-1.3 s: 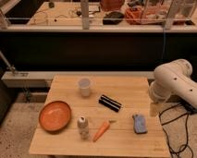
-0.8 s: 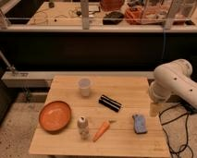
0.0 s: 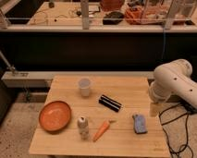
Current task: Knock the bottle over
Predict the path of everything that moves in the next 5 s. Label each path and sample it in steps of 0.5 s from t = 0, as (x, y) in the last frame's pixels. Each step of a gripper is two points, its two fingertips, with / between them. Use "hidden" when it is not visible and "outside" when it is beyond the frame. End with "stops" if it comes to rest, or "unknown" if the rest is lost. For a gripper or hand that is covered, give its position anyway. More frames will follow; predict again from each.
robot's right gripper: (152, 114)/(146, 92) (151, 114)/(145, 92) (145, 115)/(138, 92) (140, 116)/(131, 93) (136, 117)/(126, 94) (132, 119)/(121, 97) (128, 122)/(116, 99) (123, 124)/(111, 102) (120, 125)/(107, 103) (116, 125)/(105, 107) (112, 124)/(103, 111)

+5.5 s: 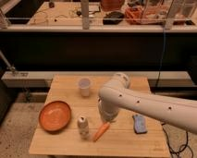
clear plastic bottle with white cap: (83, 128) (83, 128) (83, 128) (82, 128) (79, 127) (79, 125) (79, 126) (78, 126) (77, 126) (74, 126) (71, 128)
robot's right gripper: (104, 120)/(103, 118) (100, 122)/(99, 120) (95, 122)/(94, 121) (91, 123)/(90, 122) (86, 122)/(85, 120) (85, 120)/(84, 119) (85, 119)/(84, 117) (84, 118)/(83, 117) (82, 118)/(80, 117) (79, 118)/(78, 117) (77, 118)/(76, 117)

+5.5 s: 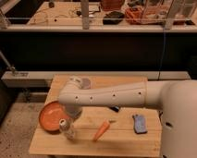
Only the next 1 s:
clear plastic bottle with white cap: (67, 129) (65, 131) (66, 138)
robot's right gripper: (72, 119)/(71, 118) (69, 121)/(68, 120) (66, 123)/(65, 121)

